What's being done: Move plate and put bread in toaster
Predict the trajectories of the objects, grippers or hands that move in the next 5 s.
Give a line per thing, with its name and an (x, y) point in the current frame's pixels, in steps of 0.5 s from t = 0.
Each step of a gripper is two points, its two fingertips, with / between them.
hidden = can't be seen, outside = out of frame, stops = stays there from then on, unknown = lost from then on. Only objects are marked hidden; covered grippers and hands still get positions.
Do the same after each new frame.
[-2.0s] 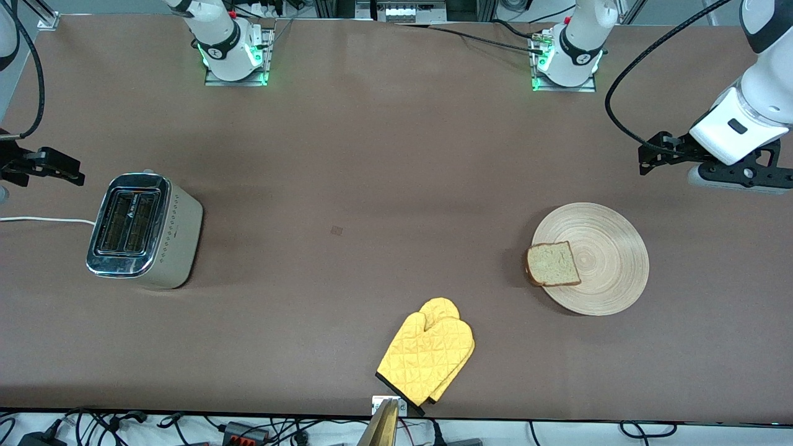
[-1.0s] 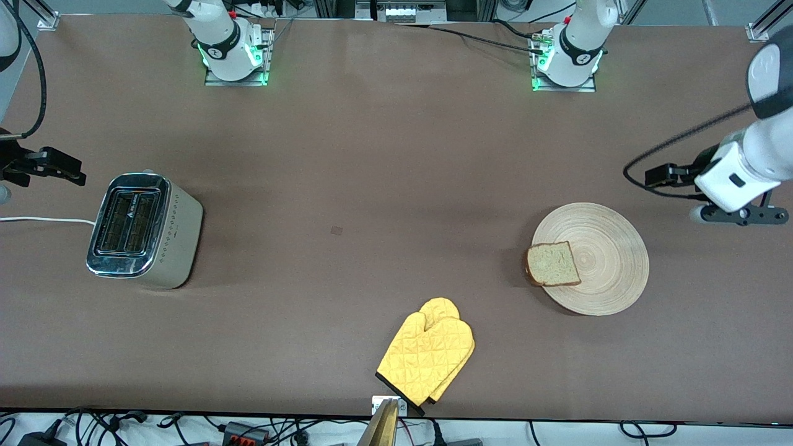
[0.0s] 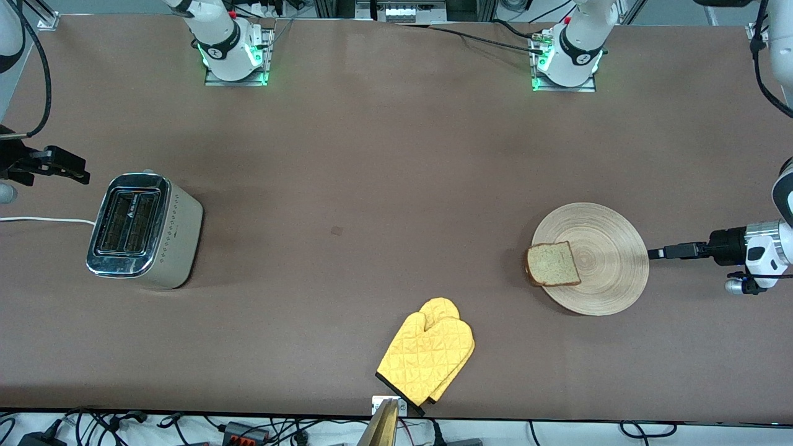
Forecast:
round wooden plate: (590, 259) (590, 259) (589, 259) (588, 259) (579, 257) (540, 249) (473, 235) (406, 220) (368, 210) stops
slice of bread: (553, 264) (553, 264) (552, 264) (551, 268) (542, 274) (500, 263) (432, 244) (364, 225) (325, 212) stops
robot's left gripper: (649, 255)/(666, 255) (646, 266)/(654, 268) (639, 264)/(645, 266) (638, 261)/(639, 262) (631, 256)/(632, 256) (595, 257)/(595, 259) (498, 237)/(498, 239) (427, 234)/(428, 236) (410, 224)/(411, 225) stops
robot's right gripper: (35, 181)/(86, 179) (36, 180)/(87, 178) (36, 179)/(86, 178) (36, 179)/(86, 178) (36, 179)/(86, 178) (36, 179)/(86, 178) (36, 179)/(86, 177) (36, 178)/(86, 176) (41, 174)/(91, 172) (52, 173)/(100, 171) (54, 174)/(102, 172)

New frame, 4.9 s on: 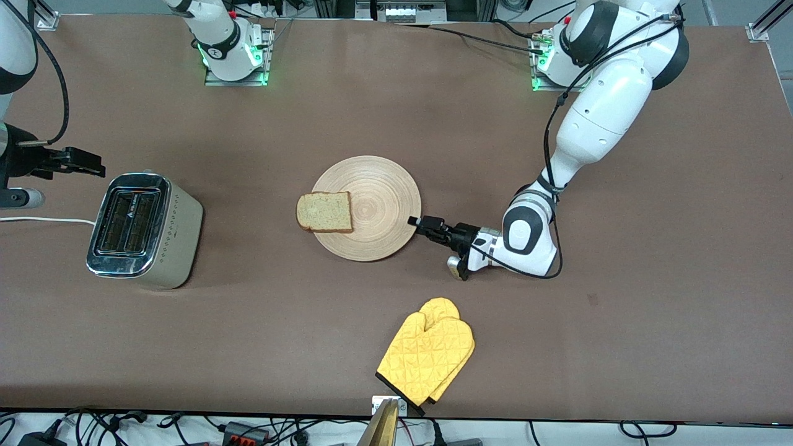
robot's left gripper: (409, 220)/(413, 227) (435, 228)/(443, 242) (509, 231)/(515, 249) (564, 217)/(580, 235) (606, 205)/(645, 221) (654, 232)/(707, 240) (658, 214)/(712, 214) (641, 197)/(691, 198) (646, 184)/(697, 185) (643, 167)/(692, 166) (637, 163)/(686, 163)
robot's right gripper: (54, 175)/(102, 173) (70, 173)/(116, 169) (134, 200)/(171, 196) (197, 206)/(230, 208) (240, 206)/(269, 210) (258, 208)/(283, 214) (285, 212)/(312, 216) (284, 213)/(311, 217) (289, 214)/(313, 216) (292, 215)/(312, 216) (298, 216)/(311, 217)

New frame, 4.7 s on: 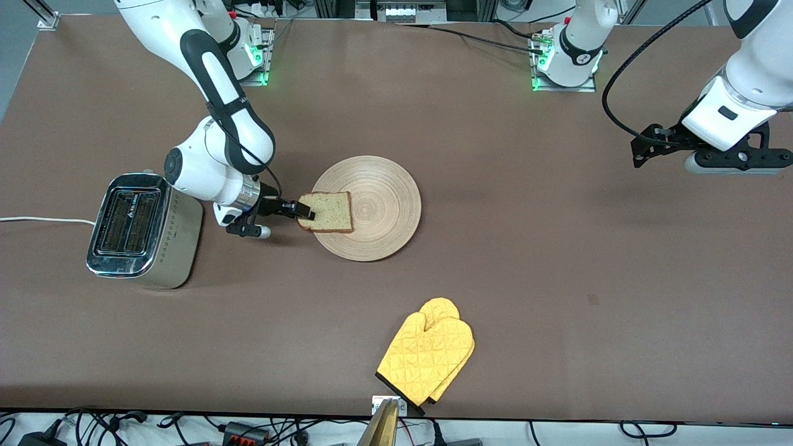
slice of bread: (326, 212) (325, 212) (292, 211) (259, 210) (194, 192) (136, 204) (97, 213) (106, 216) (113, 215) (120, 213) (123, 216)
robot's left gripper: (637, 164)/(686, 164) (637, 163)/(687, 163) (634, 159)/(683, 159) (633, 157)/(682, 158) (633, 157)/(682, 158) (633, 157)/(682, 158) (633, 157)/(682, 158) (632, 157)/(681, 157) (633, 161)/(682, 162) (626, 171)/(675, 172) (621, 172)/(670, 174)
robot's right gripper: (294, 215)/(312, 216) (299, 216)/(311, 217) (300, 220)/(303, 220) (259, 224)/(261, 224) (156, 185)/(159, 186) (78, 202)/(83, 202) (74, 222)/(79, 222) (85, 226)/(90, 226) (103, 225)/(108, 225) stops

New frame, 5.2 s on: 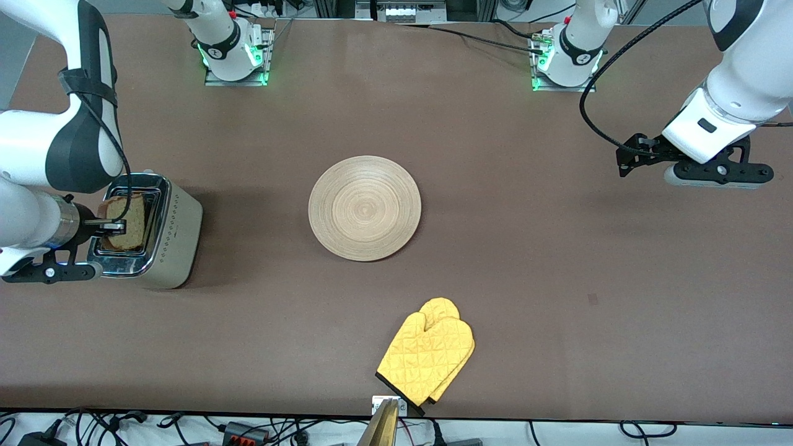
robot's left gripper: (622, 173)/(672, 175) (627, 173)/(677, 176) (631, 173)/(683, 175) (636, 171)/(689, 173) stops
robot's right gripper: (108, 230)/(112, 230) (110, 238)/(115, 238) (110, 242)/(121, 242) (98, 237)/(140, 238) (86, 225)/(134, 224) (76, 225)/(124, 224) (41, 197)/(91, 199) (44, 173)/(93, 173) (48, 163)/(98, 164) (40, 166)/(88, 168) (45, 175)/(93, 178)

